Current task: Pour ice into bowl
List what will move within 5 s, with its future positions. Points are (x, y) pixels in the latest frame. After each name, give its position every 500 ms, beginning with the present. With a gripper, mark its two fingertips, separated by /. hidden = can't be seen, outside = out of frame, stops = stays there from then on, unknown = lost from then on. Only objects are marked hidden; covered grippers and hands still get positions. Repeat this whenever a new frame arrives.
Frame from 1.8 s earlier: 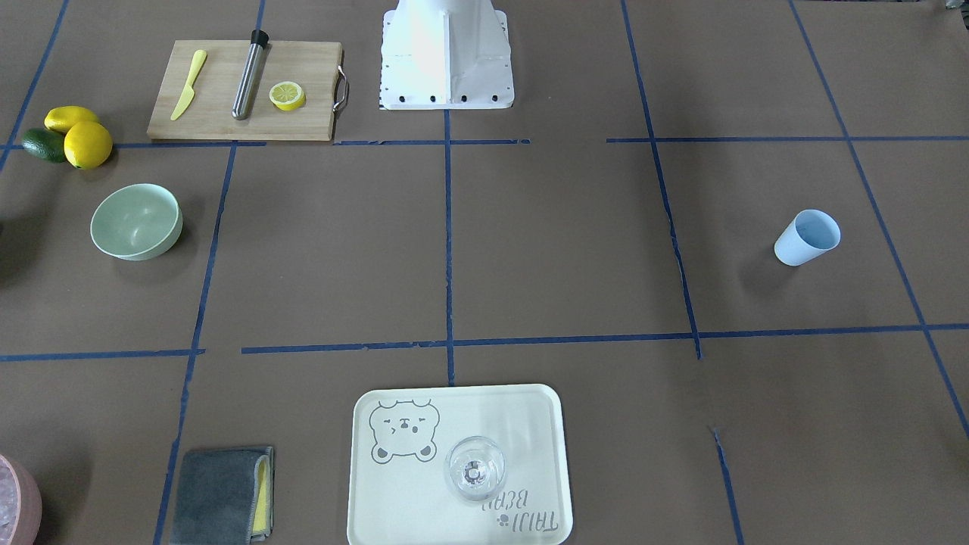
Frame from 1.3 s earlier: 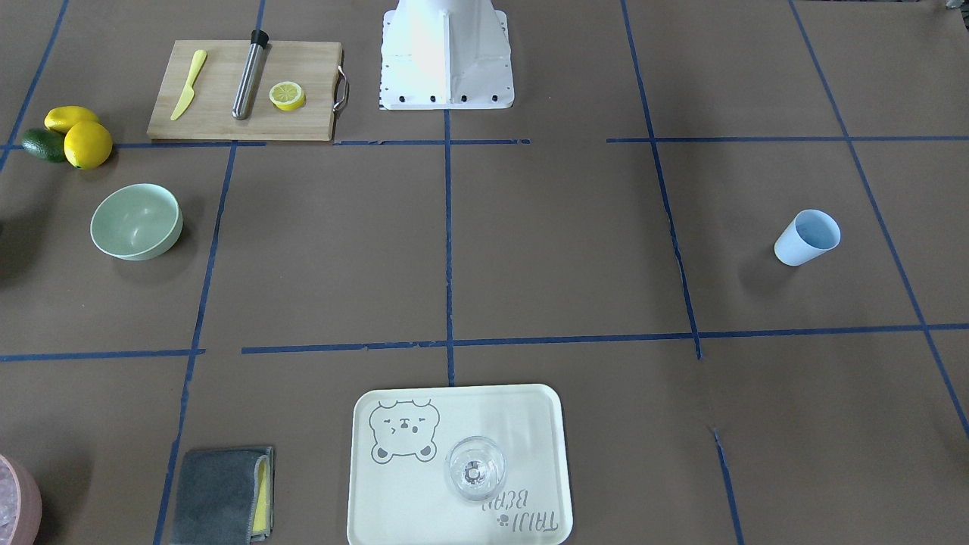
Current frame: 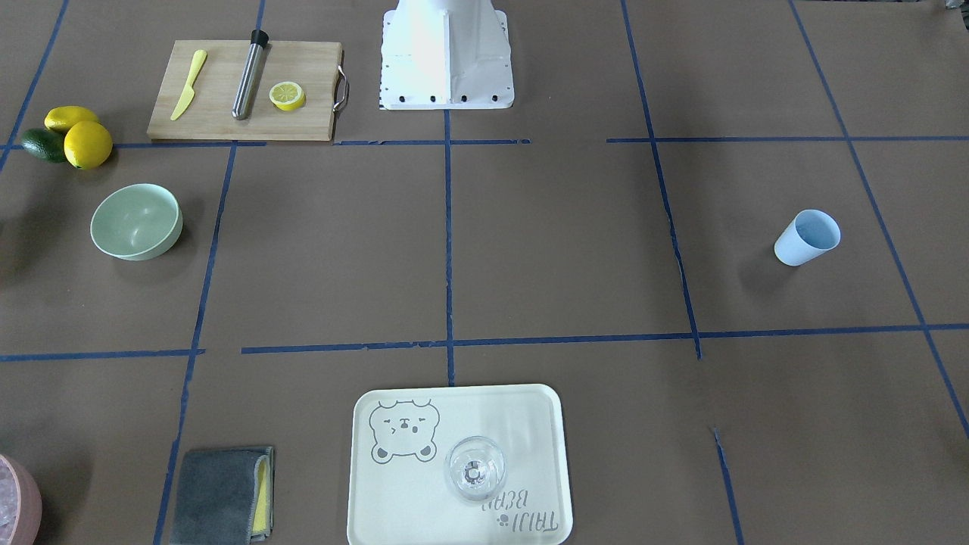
green bowl: (136, 221) (136, 221) (136, 221) (136, 221) (142, 219) (150, 216) (268, 210) (444, 203) (519, 223) (570, 238) (567, 240)
robot's right gripper: outside (59, 232)/outside (104, 223)/(51, 251) (116, 231)/(66, 258) (109, 243)/(89, 254) (117, 242)/(114, 243) (237, 233)/(235, 235) (402, 223)/(399, 224) (521, 250)/(518, 250) (534, 248)/(532, 248) (547, 253)/(523, 255)

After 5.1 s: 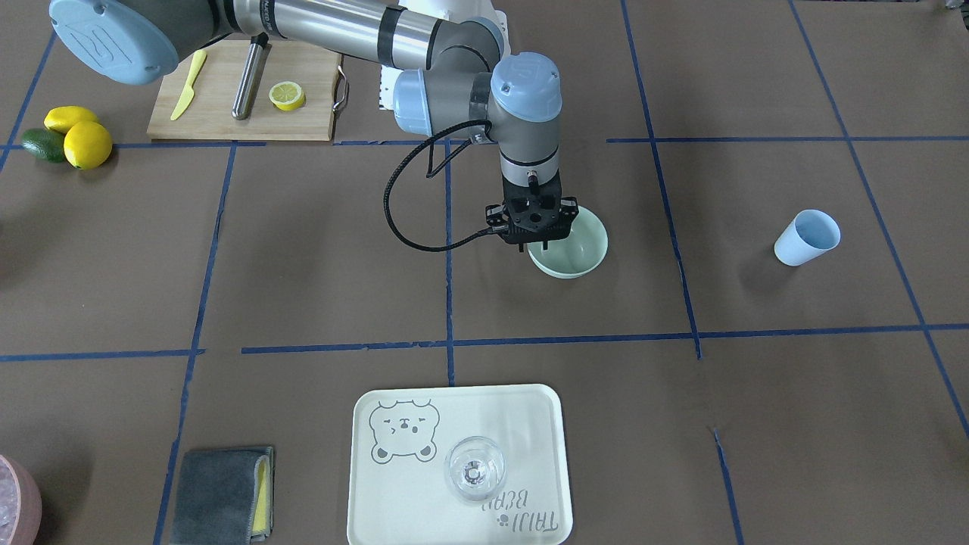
robot's left gripper: outside outside outside outside outside/(940, 197) (915, 203)/(856, 192) (868, 199)/(816, 196) (848, 209)/(799, 209) (842, 224)/(793, 226) (826, 237)/(777, 239) (826, 240)/(778, 243)
robot's right gripper: (549, 254)/(520, 258) (474, 298)/(413, 312) (233, 339)/(162, 368) outside outside outside outside stops

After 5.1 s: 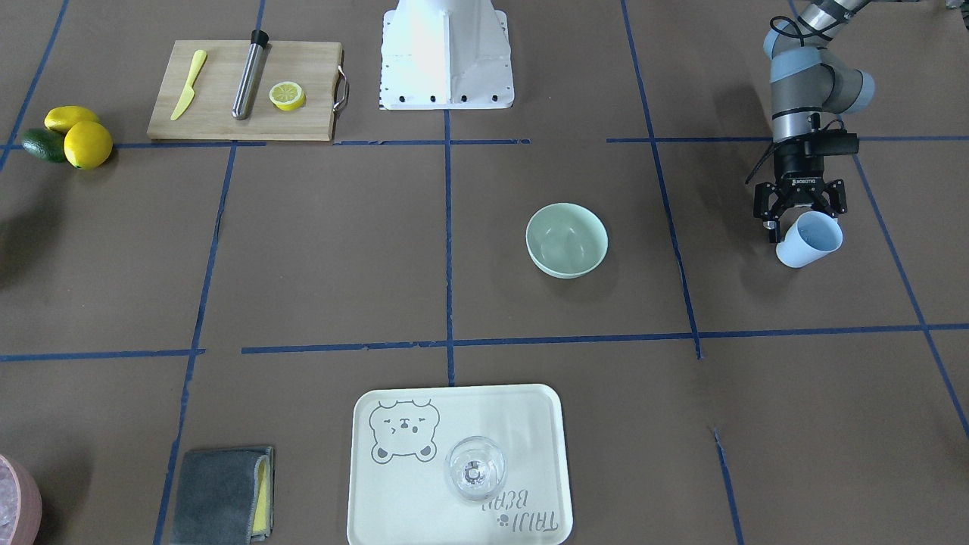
light blue cup: (810, 239) (810, 240) (800, 236) (784, 229) (751, 228) (717, 228) (682, 227) (661, 232) (644, 239) (627, 245) (626, 243)
robot's left gripper: (825, 241)/(777, 244) (818, 247)/(781, 249) (817, 247)/(783, 248) (800, 241)/(761, 240) (728, 241)/(688, 233) (704, 243)/(664, 237) (692, 245)/(657, 243) (663, 259)/(638, 260) (652, 258)/(639, 264) (642, 254)/(639, 261) (632, 248)/(636, 257)

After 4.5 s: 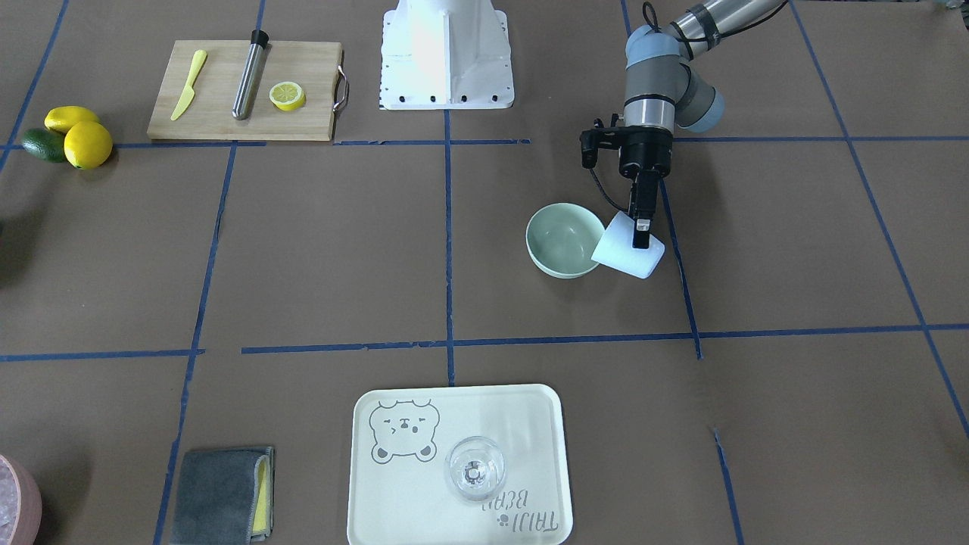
light blue cup: (627, 245) (626, 243) (624, 240) (625, 237) (626, 231) (615, 219) (600, 205) (585, 191) (622, 197) (667, 206) (729, 221)
robot's left gripper: (642, 254)/(639, 261) (632, 248)/(636, 257) (632, 245)/(640, 254) (633, 242)/(643, 252) (634, 235)/(645, 247) (637, 217)/(639, 234) (628, 212)/(601, 220) (606, 210)/(568, 202) (622, 216)/(583, 202) (690, 225)/(654, 213) (773, 235)/(738, 230)

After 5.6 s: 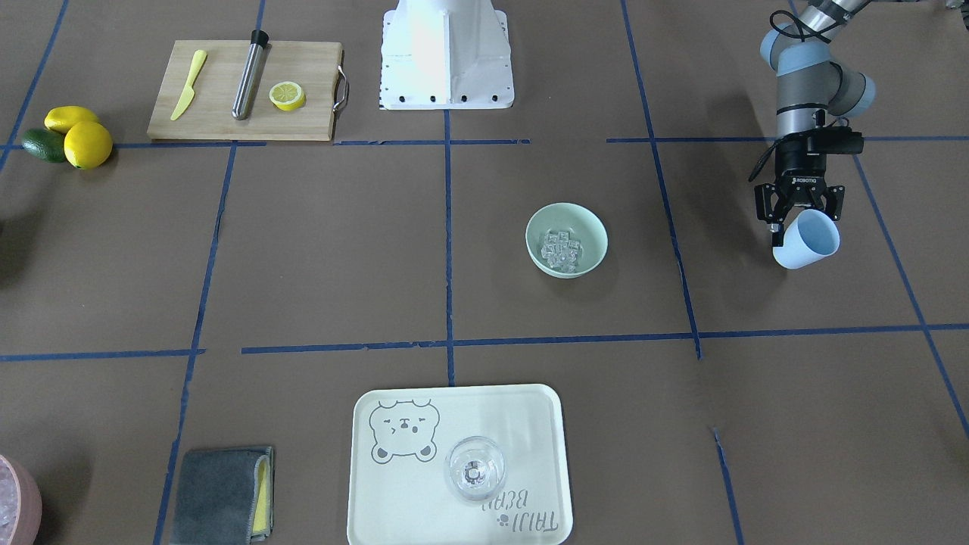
robot's left gripper: (815, 248)/(780, 247) (816, 249)/(781, 249) (819, 248)/(777, 248) (827, 242)/(777, 242) (853, 234)/(798, 231) (918, 234)/(850, 228) outside outside outside outside outside
robot's right gripper: outside outside outside outside outside outside outside outside outside (106, 214)/(48, 253) (333, 197)/(279, 231)

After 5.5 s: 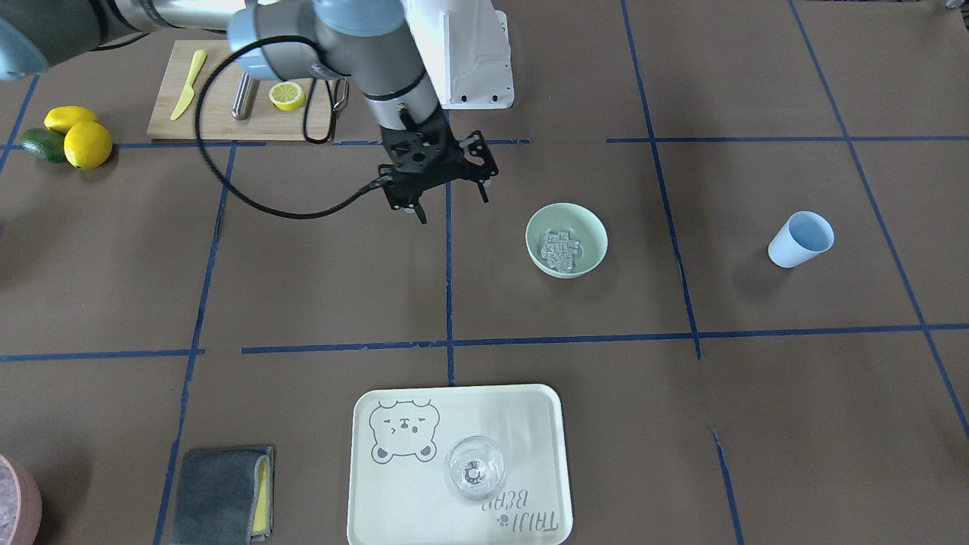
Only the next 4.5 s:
green bowl: (566, 241) (566, 241) (567, 240) (575, 233) (523, 231) (435, 232) (342, 233) (214, 231) (131, 235) (115, 247)
ice cubes: (562, 250) (562, 250) (562, 250) (572, 241) (523, 239) (439, 241) (352, 242) (226, 239) (144, 242) (127, 253)
robot's right gripper: (483, 204)/(426, 223) (550, 242)/(499, 251) (546, 245)/(508, 251) (539, 246)/(536, 246) (546, 239)/(543, 239) (450, 244)/(448, 245) (300, 260)/(298, 262) (142, 264)/(139, 265) (90, 258)/(87, 260) (81, 268)/(79, 270)

